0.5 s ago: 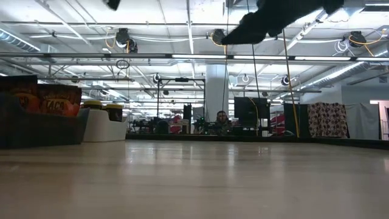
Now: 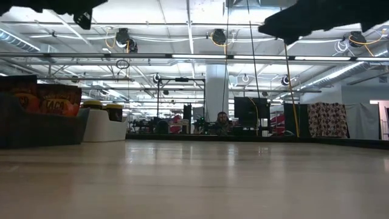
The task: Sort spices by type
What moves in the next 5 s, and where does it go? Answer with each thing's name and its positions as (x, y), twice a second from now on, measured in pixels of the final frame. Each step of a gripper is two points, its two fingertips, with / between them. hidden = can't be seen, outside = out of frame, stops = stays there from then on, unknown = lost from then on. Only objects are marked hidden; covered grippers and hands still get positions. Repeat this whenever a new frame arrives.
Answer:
robot's left gripper: outside (94, 3)/(94, 3) (90, 20)/(89, 19) (92, 37)/(92, 37) (91, 37)/(90, 37) (88, 33)/(87, 32) (98, 45)/(98, 45) stops
robot's right gripper: (260, 21)/(256, 28) (277, 28)/(276, 30) (283, 55)/(283, 55) (289, 63)/(289, 63) (293, 68)/(293, 68) (298, 75)/(298, 75) stops

